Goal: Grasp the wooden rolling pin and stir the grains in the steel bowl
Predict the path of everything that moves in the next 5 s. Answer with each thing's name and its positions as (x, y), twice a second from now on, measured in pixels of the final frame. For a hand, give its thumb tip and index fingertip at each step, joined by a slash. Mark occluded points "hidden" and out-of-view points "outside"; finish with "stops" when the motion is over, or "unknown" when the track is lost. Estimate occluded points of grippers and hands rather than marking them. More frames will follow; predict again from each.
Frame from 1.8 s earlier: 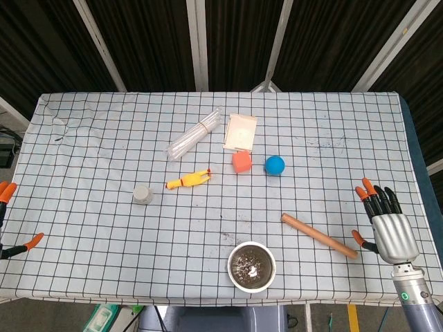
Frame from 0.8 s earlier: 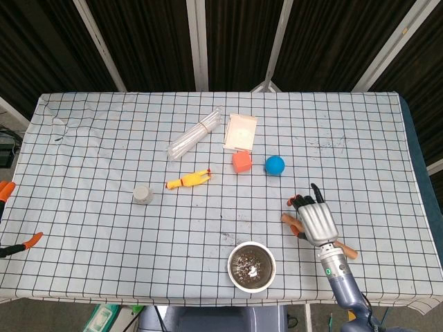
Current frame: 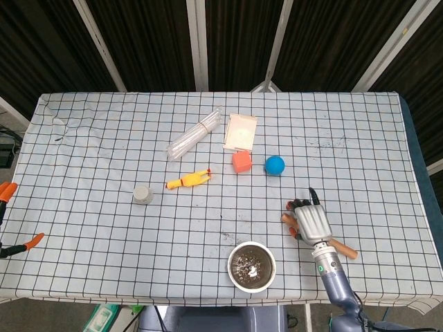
wooden rolling pin: (319, 236) (319, 236) (320, 233) (319, 229) (316, 230) (310, 226) (303, 214) (290, 210) (283, 213) (283, 229) (275, 243)
right robot hand: (291, 228)/(288, 208) (291, 227)/(289, 211) (291, 225)/(290, 212) (289, 225)/(288, 213) (286, 225)/(284, 214) (283, 222)/(280, 210) (285, 208)/(284, 195) (283, 202)/(284, 187) (283, 207)/(280, 194) (288, 228)/(280, 215) (280, 246)/(272, 232)

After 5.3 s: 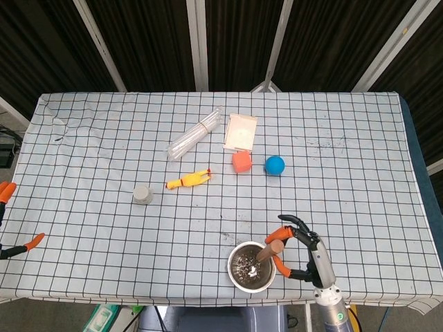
wooden rolling pin: (269, 251) (261, 257) (255, 257) (257, 257) (254, 258) (259, 252) (296, 214) (326, 201) (325, 222) (314, 225) (314, 225)
right robot hand: (274, 257)/(266, 241) (264, 262)/(255, 248) (257, 262)/(249, 248) (259, 264)/(250, 249) (254, 264)/(247, 250) (259, 259)/(251, 245) (290, 221)/(286, 206) (310, 206)/(308, 193) (301, 227)/(296, 208) (297, 235)/(288, 196) (344, 230)/(345, 188)

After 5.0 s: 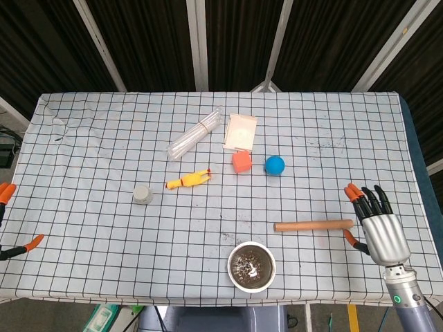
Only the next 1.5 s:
left robot hand: (43, 235)/(15, 185) (70, 222)/(50, 172) (98, 208)/(85, 159) (120, 198)/(113, 149)

